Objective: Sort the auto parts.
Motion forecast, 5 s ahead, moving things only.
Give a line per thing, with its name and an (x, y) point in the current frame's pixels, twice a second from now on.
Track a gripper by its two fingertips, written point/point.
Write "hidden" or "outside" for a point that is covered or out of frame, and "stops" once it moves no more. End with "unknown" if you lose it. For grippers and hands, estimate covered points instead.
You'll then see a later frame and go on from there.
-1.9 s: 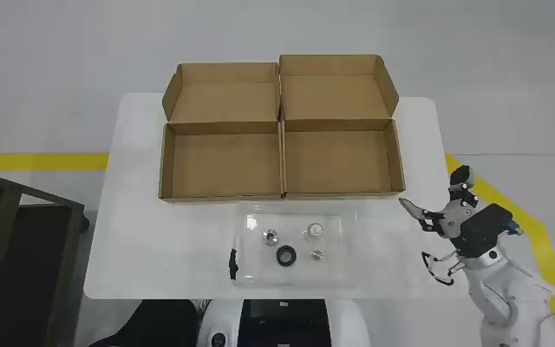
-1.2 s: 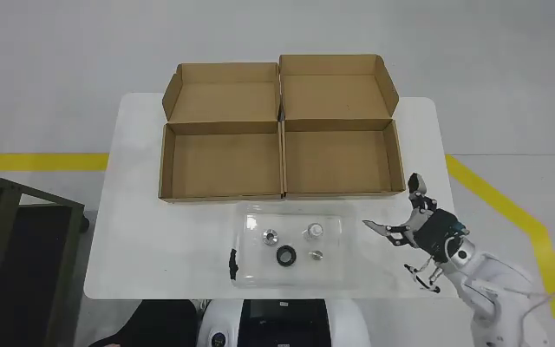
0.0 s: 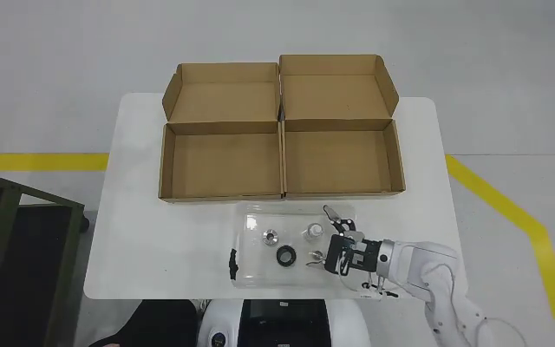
white spray bottle: (313, 232) (313, 232) (313, 232) (302, 233) (298, 221) (307, 191) (324, 178) (317, 161) (313, 151) (308, 158) (307, 160)
robot's right gripper: (307, 267)/(322, 209) (306, 249)/(315, 216) (307, 239)/(311, 223) (300, 243)/(304, 225) (285, 231)/(292, 209) (307, 196)/(314, 174) (323, 186)/(328, 165) (309, 165)/(318, 149) (306, 152)/(316, 140) (300, 159)/(309, 148) (294, 166)/(313, 142)

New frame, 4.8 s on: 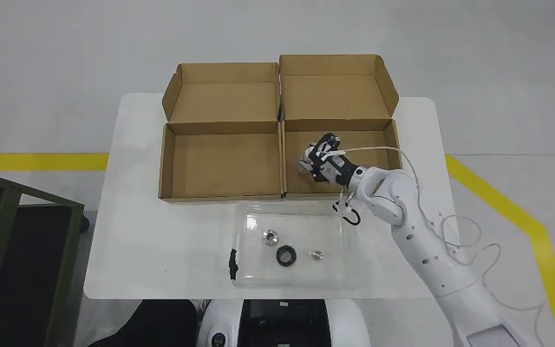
small metal fitting with yellowish cap: (317, 255) (317, 255) (317, 255) (317, 255) (317, 255) hidden hidden (308, 240) (306, 232) (304, 219) (307, 204)
robot's right gripper: (298, 163)/(310, 148) (294, 174)/(325, 131) (300, 234)/(319, 172) (314, 262)/(328, 202) (318, 273)/(328, 214) (316, 265)/(321, 224) (314, 252)/(315, 243) (307, 247)/(308, 240) (299, 236)/(301, 229) (293, 227)/(294, 218) (306, 210)/(308, 200)

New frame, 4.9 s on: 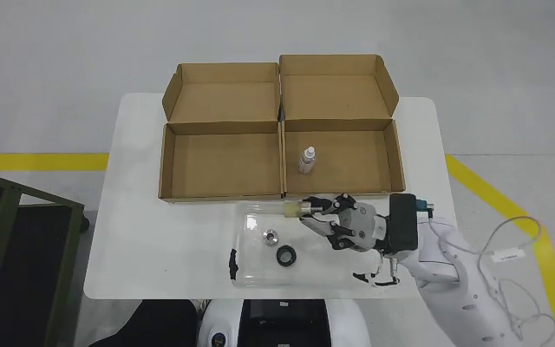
small metal fitting with yellowish cap: (302, 209) (326, 186) (323, 175) (336, 155) (343, 148) (340, 153) (334, 159) hidden hidden hidden (327, 161)
robot's right gripper: (302, 215)/(303, 205) (326, 193)/(328, 182) (323, 181)/(326, 171) (333, 158)/(338, 151) (342, 149)/(347, 144) (337, 157)/(341, 153) (329, 162)/(332, 158) (324, 165)/(329, 158) (318, 170)/(337, 143) (304, 221)/(325, 168) (300, 269)/(310, 209)

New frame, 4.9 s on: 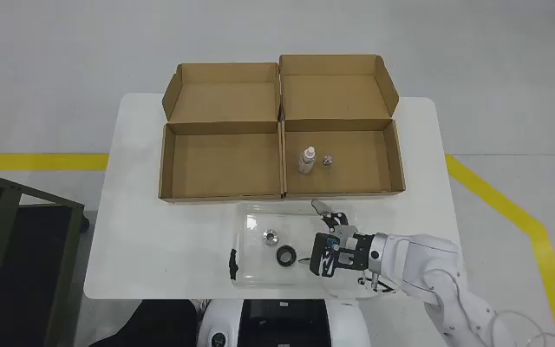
black cylindrical sleeve: (286, 255) (286, 255) (286, 255) (286, 255) (283, 253) (284, 247) (286, 238) (293, 218) (311, 196) (318, 184) (305, 179)
robot's right gripper: (300, 263)/(312, 202) (296, 276)/(301, 223) (289, 275)/(292, 226) (282, 273)/(283, 236) (279, 268)/(279, 242) (281, 259)/(283, 231) (279, 256)/(282, 225) (285, 234)/(289, 200) (310, 212)/(313, 175) (324, 199)/(327, 162) (295, 194)/(304, 162)

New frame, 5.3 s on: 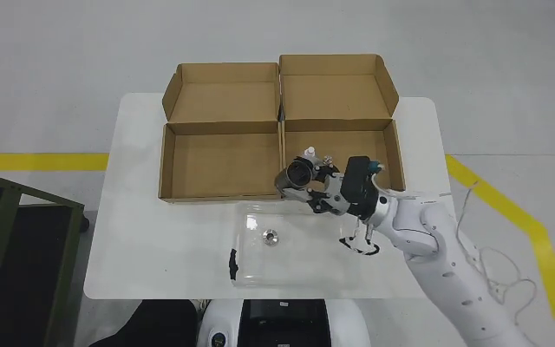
black cylindrical sleeve: (294, 176) (280, 171) (265, 170) (262, 170) (261, 176) (261, 179) (267, 181) stops
robot's right gripper: (284, 189)/(294, 162) (269, 182)/(281, 158) (254, 184)/(265, 161) (253, 179)/(264, 158) (253, 186)/(262, 165) (251, 188)/(263, 161) (240, 196)/(258, 147) (248, 244)/(257, 183) (266, 261)/(269, 211) (269, 250)/(271, 215) (267, 250)/(268, 228)

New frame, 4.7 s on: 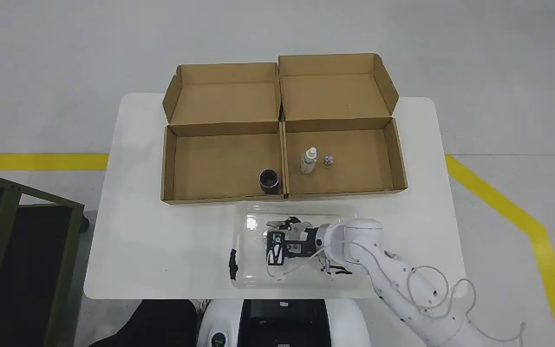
silver metal bushing: (271, 237) (271, 237) (269, 230) (268, 224) (267, 218) (287, 200) (297, 187) (286, 180) (263, 176) (246, 175) (235, 177)
robot's right gripper: (270, 247)/(271, 222) (266, 250)/(267, 228) (262, 249)/(262, 232) (253, 255)/(254, 235) (259, 228)/(263, 206) (278, 216)/(283, 191) (298, 196)/(303, 172) (276, 188)/(284, 168) (253, 183)/(262, 166) (237, 180)/(244, 165) (233, 182)/(238, 167)

